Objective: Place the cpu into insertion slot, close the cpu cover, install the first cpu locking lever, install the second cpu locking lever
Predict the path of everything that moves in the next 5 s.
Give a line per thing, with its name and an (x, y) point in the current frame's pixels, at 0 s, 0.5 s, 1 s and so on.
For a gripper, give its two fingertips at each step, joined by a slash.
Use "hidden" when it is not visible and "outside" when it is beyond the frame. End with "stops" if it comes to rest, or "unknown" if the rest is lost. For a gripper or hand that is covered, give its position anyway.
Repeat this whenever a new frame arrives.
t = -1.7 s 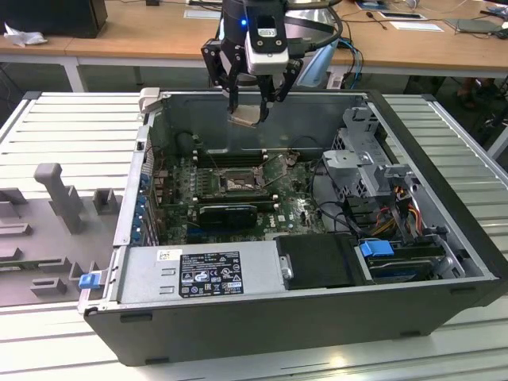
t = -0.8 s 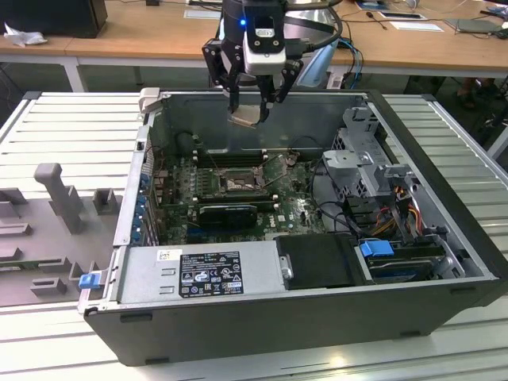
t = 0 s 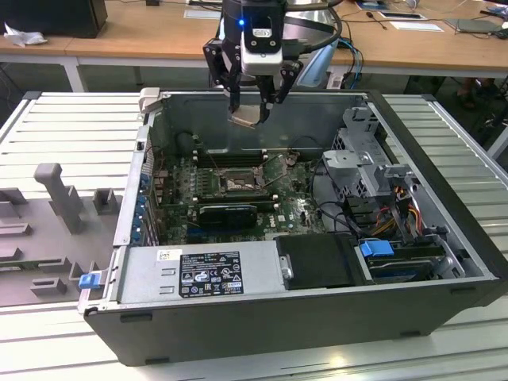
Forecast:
square silver CPU: (245, 117) (246, 117) (246, 117) (246, 117) (247, 117) (247, 118) (248, 120) (248, 121) (248, 123) (249, 127) (250, 134)
gripper: (262, 121)/(237, 112) (262, 121)/(238, 112) (262, 121)/(238, 112) (262, 122)/(239, 112) (263, 123)/(240, 113) (263, 125)/(242, 113) (262, 127)/(243, 114) (262, 130)/(245, 116) (261, 133)/(247, 118) (261, 137)/(248, 122) (259, 144)/(249, 128)

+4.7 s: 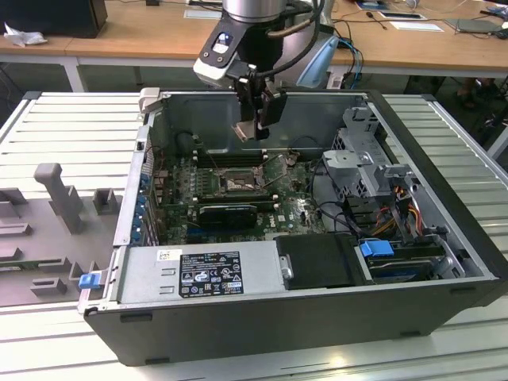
square silver CPU: (249, 129) (250, 136) (250, 142) (249, 147) (247, 152) (246, 156) (245, 161) (244, 165) (244, 169) (241, 171) (241, 173)
gripper: (260, 140)/(249, 124) (259, 147)/(250, 131) (257, 154)/(252, 138) (255, 160)/(253, 143) (254, 165)/(252, 148) (251, 169)/(249, 152) (248, 174)/(246, 157) (247, 178)/(245, 161) (247, 181)/(245, 165) (244, 181)/(242, 165) (242, 183)/(240, 167)

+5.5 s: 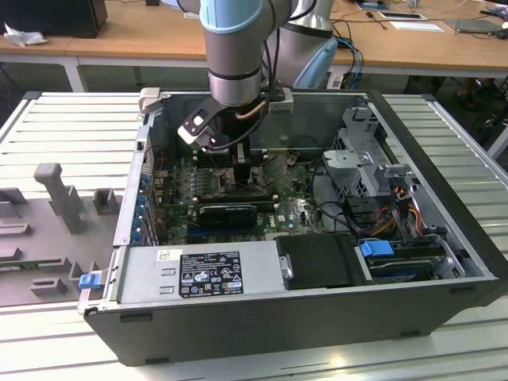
gripper: (242, 186)/(240, 170) (242, 188)/(240, 172) (242, 188)/(241, 173) (242, 189)/(241, 173) (242, 190)/(241, 174) (242, 191)/(240, 172) (242, 187)/(241, 172) (242, 184)/(241, 175) (242, 178)/(242, 178) stops

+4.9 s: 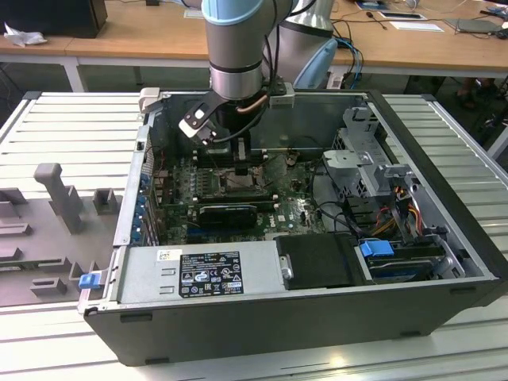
gripper: (242, 175)/(242, 175) (245, 174)/(245, 174) (245, 172)/(245, 172) (246, 171)/(245, 171) (246, 169)/(246, 169) (246, 167)/(246, 167) (246, 165)/(246, 165) (246, 163)/(246, 163) (246, 161)/(246, 161) stops

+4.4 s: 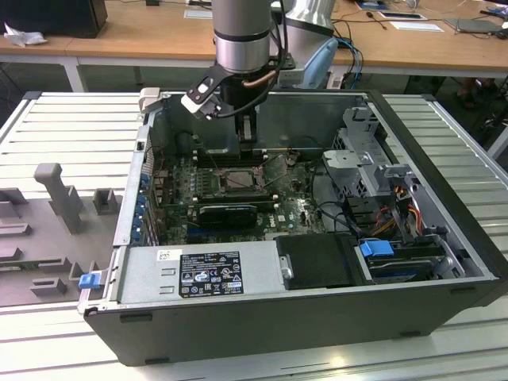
gripper: (247, 159)/(247, 159) (247, 157)/(247, 157) (247, 155)/(247, 155) (251, 155)/(251, 155) (256, 155)/(256, 155) (256, 154)/(256, 154) (257, 150)/(257, 150) (261, 149)/(261, 149) (267, 149)/(267, 149) (270, 150)/(269, 150) (271, 150)/(271, 150)

